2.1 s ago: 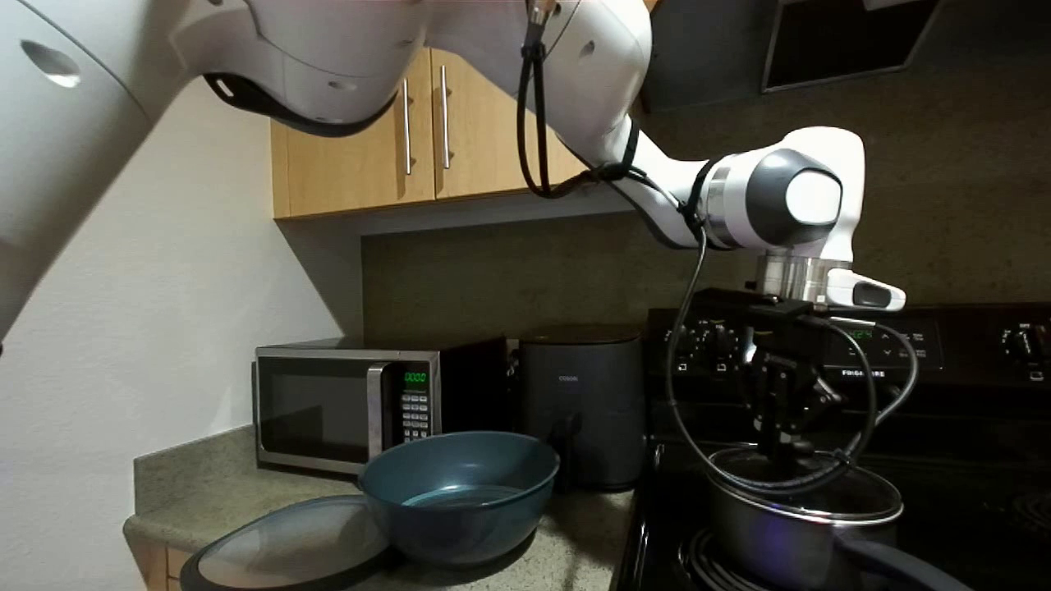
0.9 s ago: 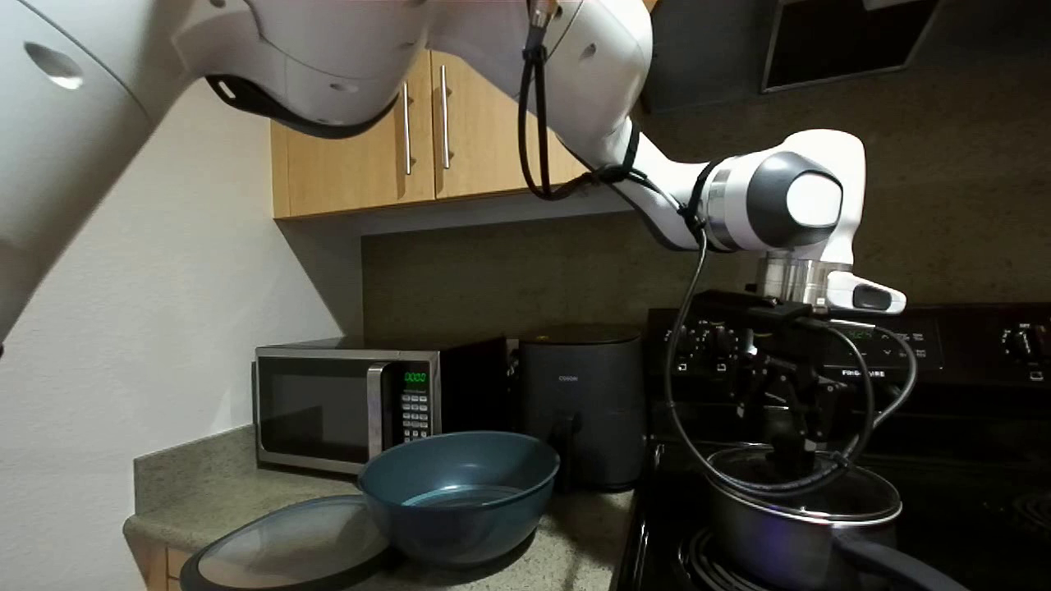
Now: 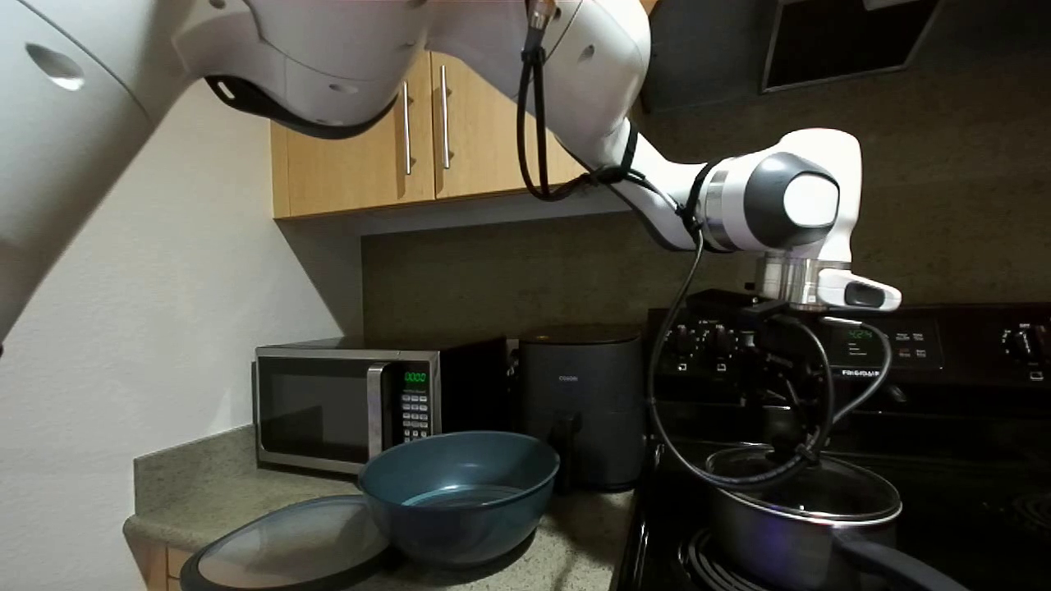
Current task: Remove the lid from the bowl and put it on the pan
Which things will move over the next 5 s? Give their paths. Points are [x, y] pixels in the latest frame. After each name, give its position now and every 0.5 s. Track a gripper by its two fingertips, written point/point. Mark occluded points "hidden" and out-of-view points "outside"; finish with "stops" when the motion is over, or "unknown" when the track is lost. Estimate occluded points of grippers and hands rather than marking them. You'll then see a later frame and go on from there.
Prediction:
glass pot lid: [803, 481] [803, 481] [803, 481] [804, 482] [805, 482] [809, 483] [827, 480] [852, 474] [847, 460] [833, 450] [837, 447]
dark saucepan: [808, 524] [808, 524] [808, 524] [809, 524] [810, 525] [814, 525] [827, 524] [844, 522] [844, 513] [839, 507] [838, 506]
gripper: [807, 465]/[756, 432] [820, 457]/[771, 424] [822, 457]/[772, 425] [813, 464]/[765, 431] [823, 476]/[776, 442] [823, 481]/[786, 454] [824, 467]/[799, 450] [858, 461]/[828, 444] [867, 451]/[831, 435] [840, 441]/[809, 421] [848, 444]/[815, 425]

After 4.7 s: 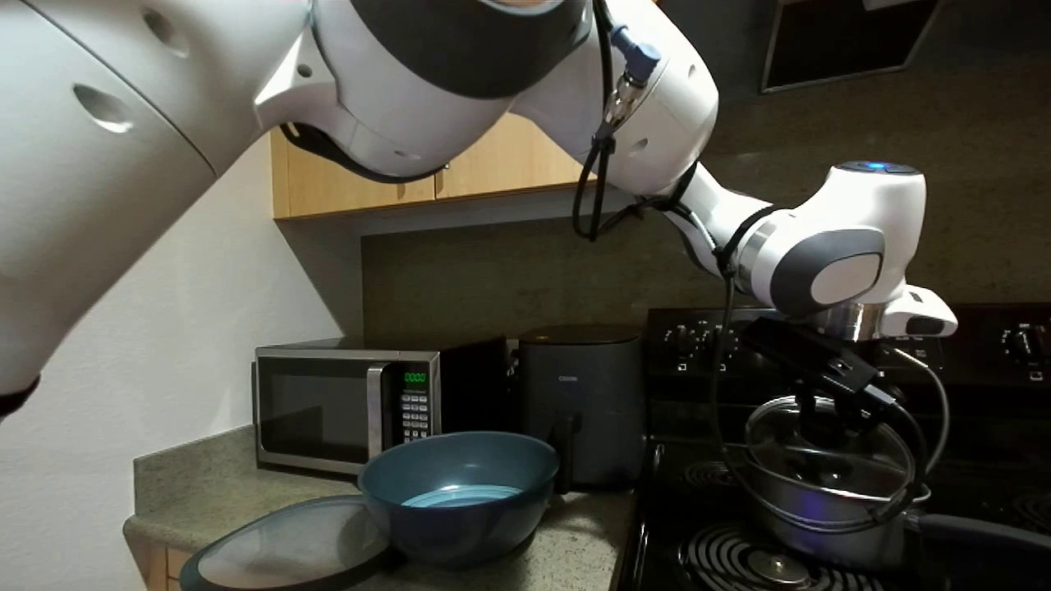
glass pot lid: [829, 448] [843, 447] [841, 442] [783, 404] [725, 387] [672, 386] [621, 391] [562, 430] [525, 433] [446, 500] [453, 497]
gripper: [841, 442]/[809, 423] [855, 440]/[820, 423] [854, 434]/[820, 417] [791, 396]/[761, 382] [771, 379]/[743, 365] [681, 369]/[655, 358] [641, 376]/[614, 367] [584, 418]/[557, 410] [544, 422]/[518, 418] [463, 484]/[436, 485] [488, 484]/[445, 489]

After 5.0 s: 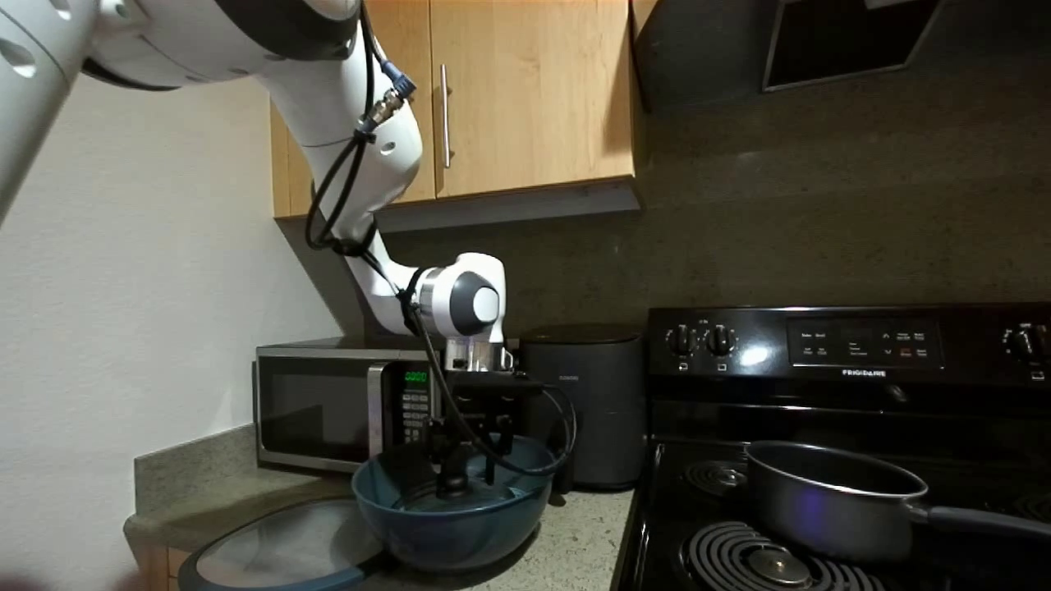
gripper: [488, 484]/[445, 489] [521, 484]/[466, 488] [495, 479]/[442, 485] [490, 482]/[437, 489] [493, 496]/[441, 500] [484, 488]/[445, 492] [460, 478]/[410, 484] [461, 477]/[412, 485] [485, 462]/[436, 470] [482, 479]/[431, 486] [476, 487]/[435, 493]

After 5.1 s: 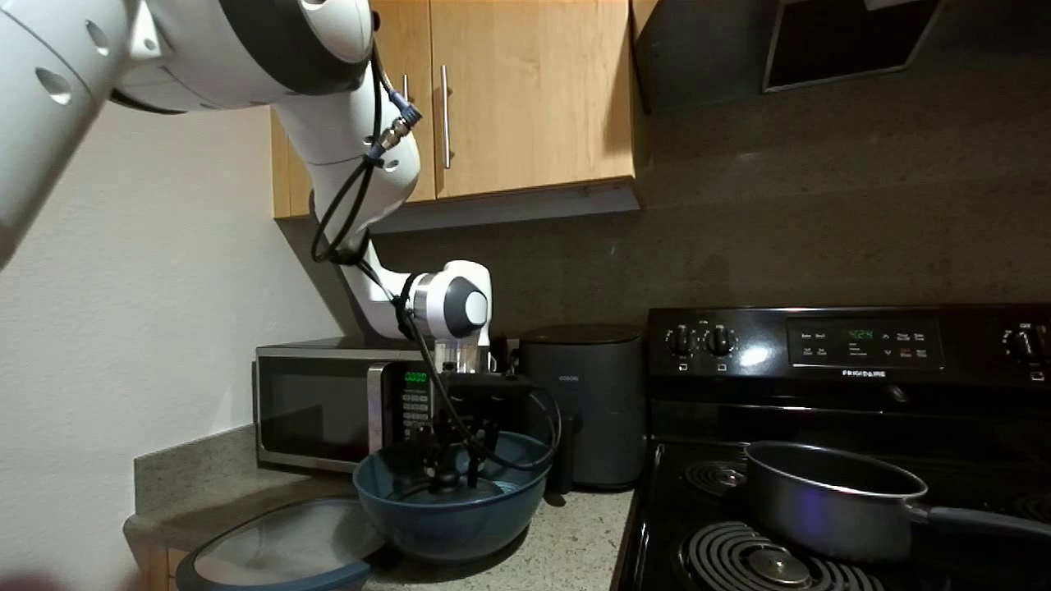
glass pot lid: [447, 494] [446, 494] [442, 492] [445, 487] [443, 459] [455, 431] [480, 411] [495, 405] [559, 380] [636, 350] [724, 327]
gripper: [472, 487]/[437, 492] [466, 486]/[426, 491] [457, 485]/[431, 489] [461, 479]/[435, 484] [461, 409]/[435, 415] [465, 426]/[439, 431] [499, 390]/[472, 396] [505, 389]/[477, 395] [585, 351]/[556, 353] [675, 319]/[639, 319] [718, 314]/[680, 310]

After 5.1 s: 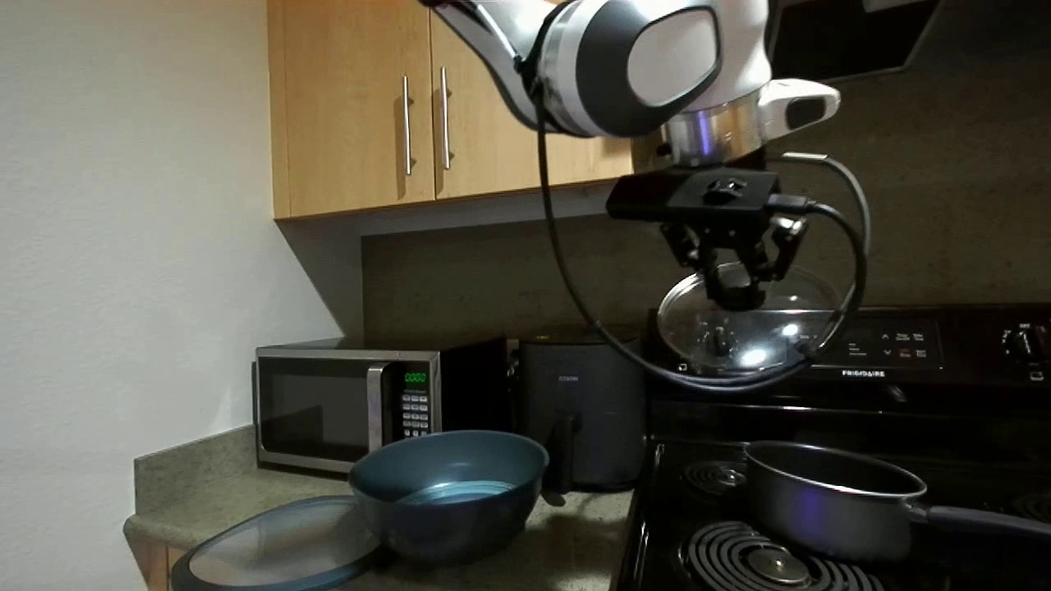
glass pot lid: [749, 322] [828, 319] [814, 359] [808, 381] [818, 413] [821, 432] [817, 419] [820, 411] [827, 413] [834, 415] [824, 418]
gripper: [756, 303]/[717, 296] [833, 308]/[793, 295] [823, 345]/[787, 329] [803, 378]/[777, 361] [815, 404]/[788, 385] [827, 428]/[801, 406] [821, 413]/[797, 392] [805, 417]/[787, 397] [797, 430]/[778, 414] [815, 413]/[789, 403] [830, 388]/[805, 377]

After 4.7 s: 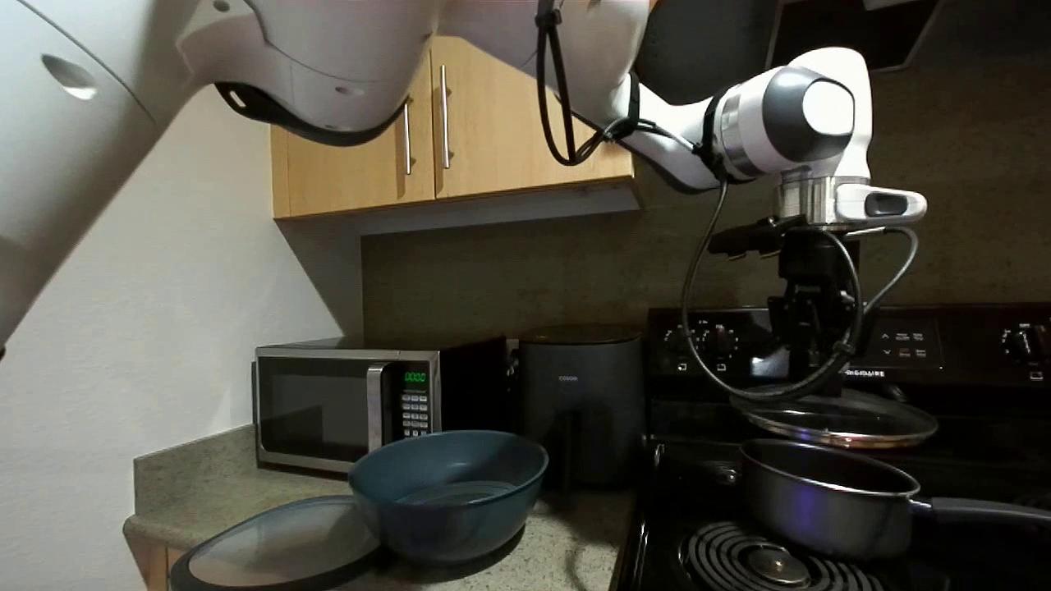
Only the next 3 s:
glass pot lid: [836, 415] [818, 419] [813, 429] [812, 441] [819, 455] [831, 461] [831, 461]
gripper: [831, 394]/[804, 384] [820, 399]/[797, 386] [812, 416]/[791, 402] [813, 434]/[792, 418] [814, 430]/[788, 411] [824, 419]/[783, 393] [828, 418]/[786, 392]

